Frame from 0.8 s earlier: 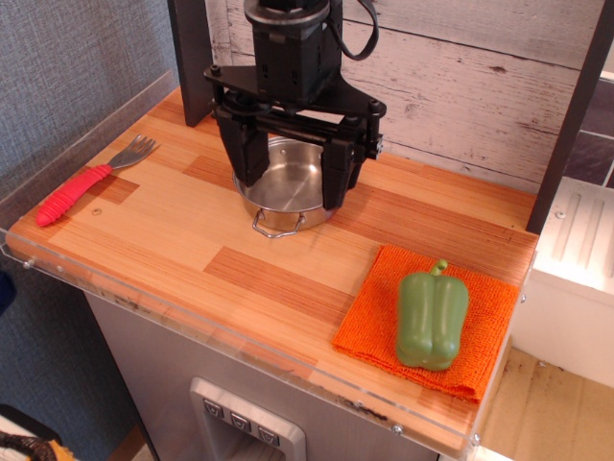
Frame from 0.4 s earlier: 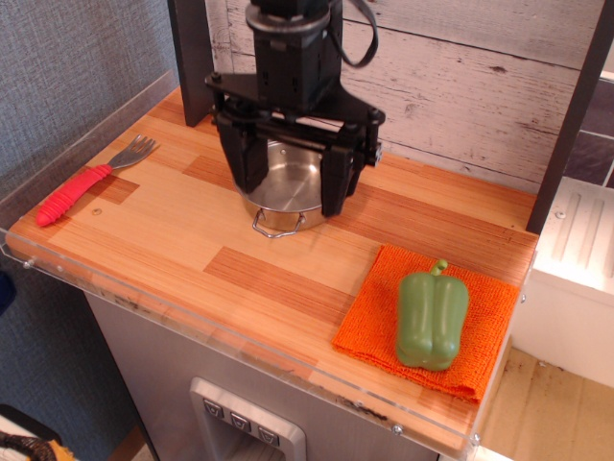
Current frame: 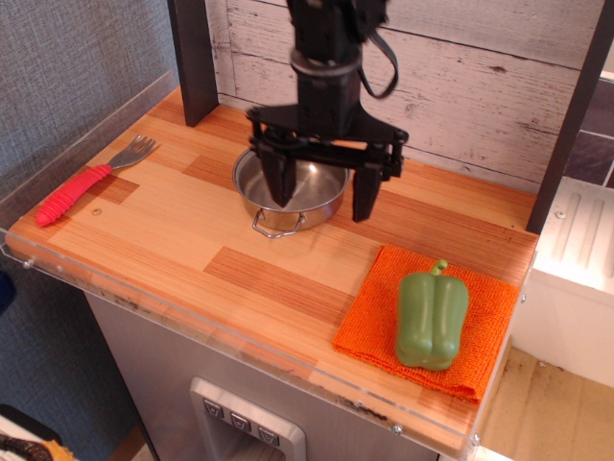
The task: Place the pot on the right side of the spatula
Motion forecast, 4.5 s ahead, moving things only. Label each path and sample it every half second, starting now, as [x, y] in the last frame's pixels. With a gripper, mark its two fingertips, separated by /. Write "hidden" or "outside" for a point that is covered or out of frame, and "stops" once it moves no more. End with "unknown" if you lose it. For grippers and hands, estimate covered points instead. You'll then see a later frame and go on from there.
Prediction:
steel pot: [292, 184] [292, 184] [293, 184] [281, 193] [239, 154] [183, 175] [126, 196] [139, 201] [148, 205] [154, 207]
black robot gripper: [283, 206]/[359, 221] [297, 187]/[360, 199] [313, 206]/[359, 217] [322, 214]/[340, 221] [293, 161]/[306, 167] [235, 181]/[249, 187] [178, 201]/[193, 207] [190, 209]/[203, 216] [198, 220]/[212, 228] [202, 204]/[235, 208]

